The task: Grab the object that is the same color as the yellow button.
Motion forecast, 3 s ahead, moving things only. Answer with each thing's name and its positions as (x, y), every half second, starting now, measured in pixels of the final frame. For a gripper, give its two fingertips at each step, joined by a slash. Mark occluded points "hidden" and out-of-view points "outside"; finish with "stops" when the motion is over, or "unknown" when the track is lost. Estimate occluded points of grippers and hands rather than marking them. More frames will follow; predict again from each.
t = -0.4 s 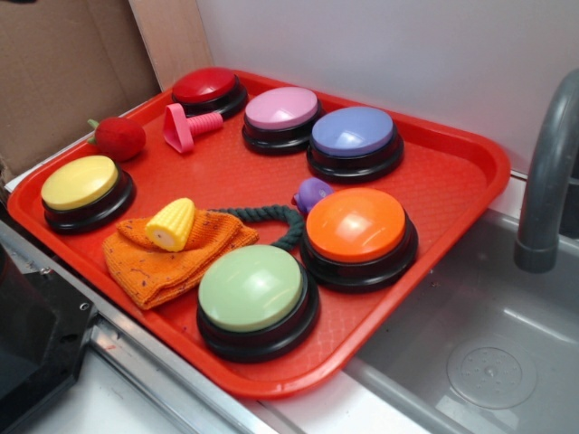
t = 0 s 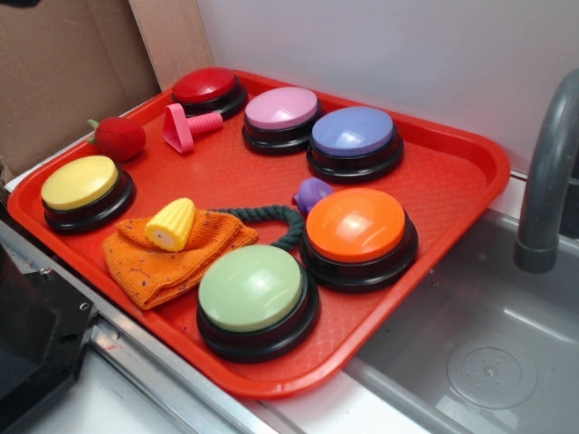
yellow toy corn: (171, 224) (171, 224) (171, 224) (172, 226) (174, 229) (158, 196) (139, 79)
robot's right gripper: outside/(32, 4) (45, 93)/(102, 104) (98, 174)/(167, 179) (151, 221)/(218, 222) (172, 241)/(227, 242) (159, 222)/(206, 221) (137, 91)/(186, 94)

